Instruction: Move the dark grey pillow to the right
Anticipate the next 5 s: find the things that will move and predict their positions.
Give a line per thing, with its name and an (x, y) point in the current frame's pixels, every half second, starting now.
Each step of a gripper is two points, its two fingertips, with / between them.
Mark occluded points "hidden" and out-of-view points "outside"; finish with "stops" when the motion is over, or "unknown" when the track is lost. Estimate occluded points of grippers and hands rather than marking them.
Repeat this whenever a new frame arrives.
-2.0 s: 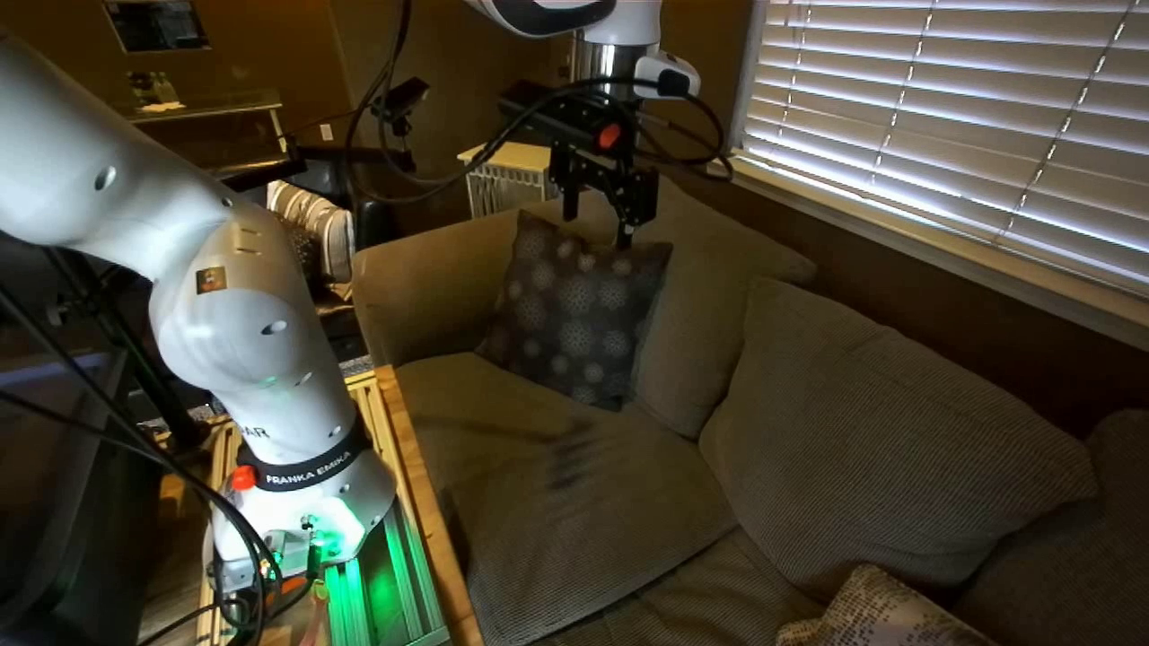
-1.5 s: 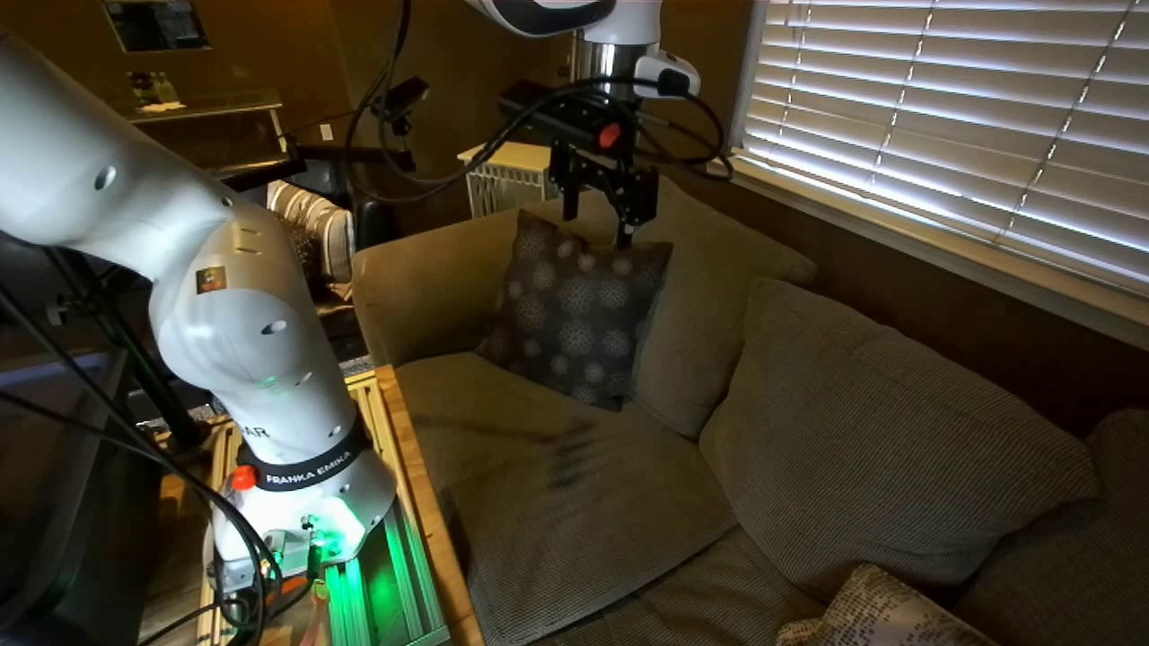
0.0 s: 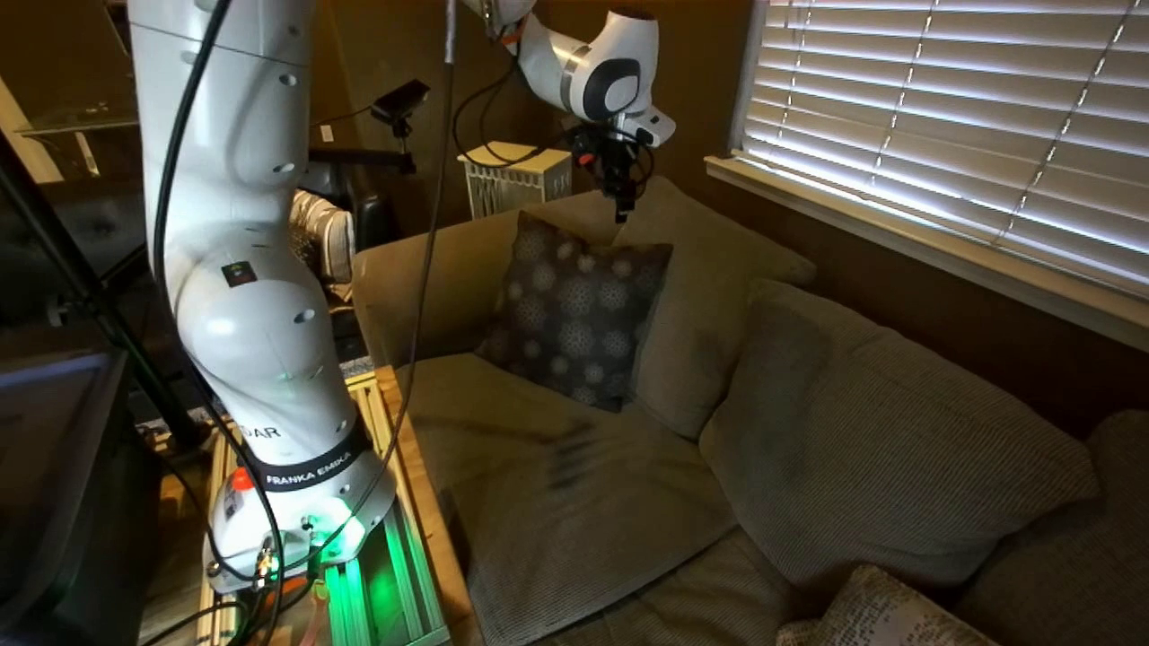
gripper: (622, 220)/(611, 196) (619, 243)/(613, 219) (622, 243)/(617, 219) (616, 256)/(609, 232) (606, 267)/(597, 243) (610, 270)/(605, 247) (609, 268)/(607, 256) (607, 260)/(606, 258) (608, 246)/(608, 245) (614, 238)/(614, 236) (614, 239)/(614, 237)

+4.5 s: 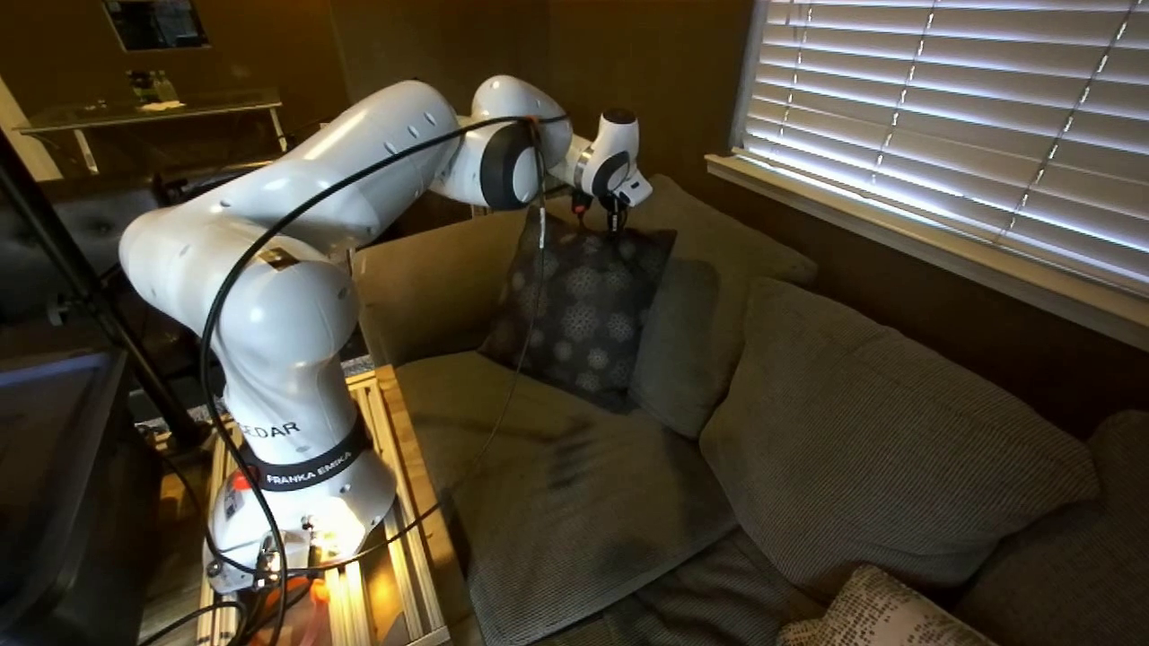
dark grey patterned pillow: (580, 298) (584, 301) (588, 304) (592, 309) (597, 314) (614, 324) (635, 336) (657, 348) (678, 373) (706, 405) (724, 432)
gripper: (614, 238)/(614, 236) (614, 239)/(614, 237) (612, 239)/(612, 237) (613, 238)/(614, 236) (611, 245)/(611, 243) (618, 254)/(619, 252) (636, 244)/(637, 242) (657, 249)/(658, 246) (677, 262)/(678, 259) (716, 288)/(719, 285) (741, 311)/(743, 308)

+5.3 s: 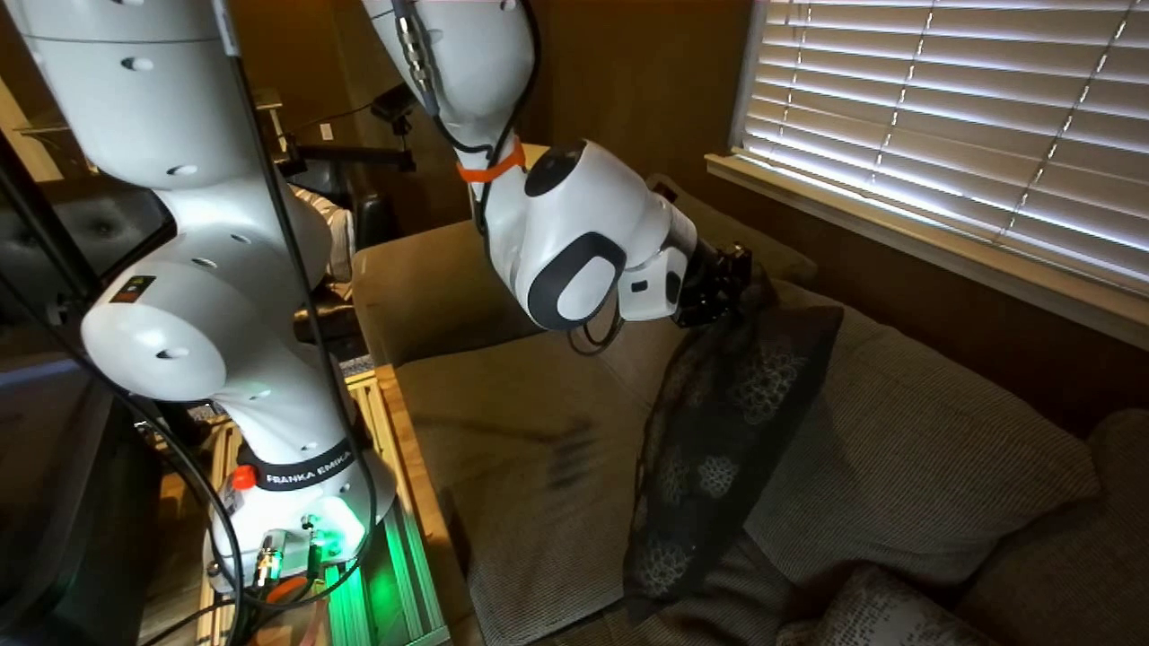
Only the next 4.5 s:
dark grey patterned pillow: (725, 440) (769, 490) (812, 540) (964, 581) (996, 574) (988, 571) (974, 571) (950, 575) (924, 581) (907, 585)
gripper: (741, 311)/(743, 308) (726, 371)/(729, 369) (792, 424)/(796, 421) (975, 422)/(979, 418) (1063, 436)/(1065, 432) outside outside outside (1024, 403)/(1043, 350) (876, 397)/(889, 340)

